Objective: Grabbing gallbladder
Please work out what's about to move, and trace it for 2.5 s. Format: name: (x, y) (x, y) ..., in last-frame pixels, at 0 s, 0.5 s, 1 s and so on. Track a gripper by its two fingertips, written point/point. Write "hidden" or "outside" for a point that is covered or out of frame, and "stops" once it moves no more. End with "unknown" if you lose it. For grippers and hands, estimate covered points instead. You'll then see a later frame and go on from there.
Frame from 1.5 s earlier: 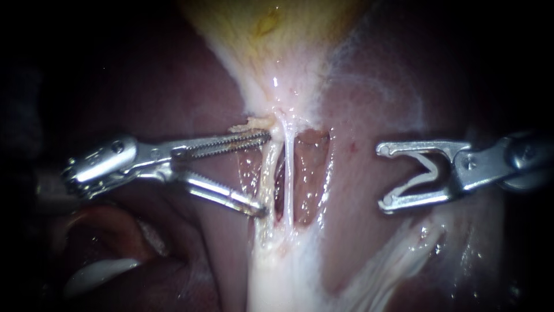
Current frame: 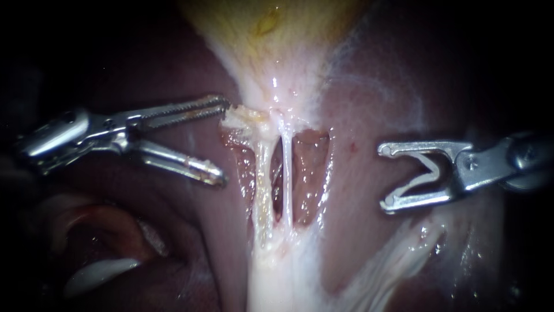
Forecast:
left gripper: (228, 102)/(224, 180) (239, 101)/(236, 170) (250, 100)/(249, 160) (250, 104)/(249, 148) (243, 110)/(242, 135) (237, 115)/(235, 125)

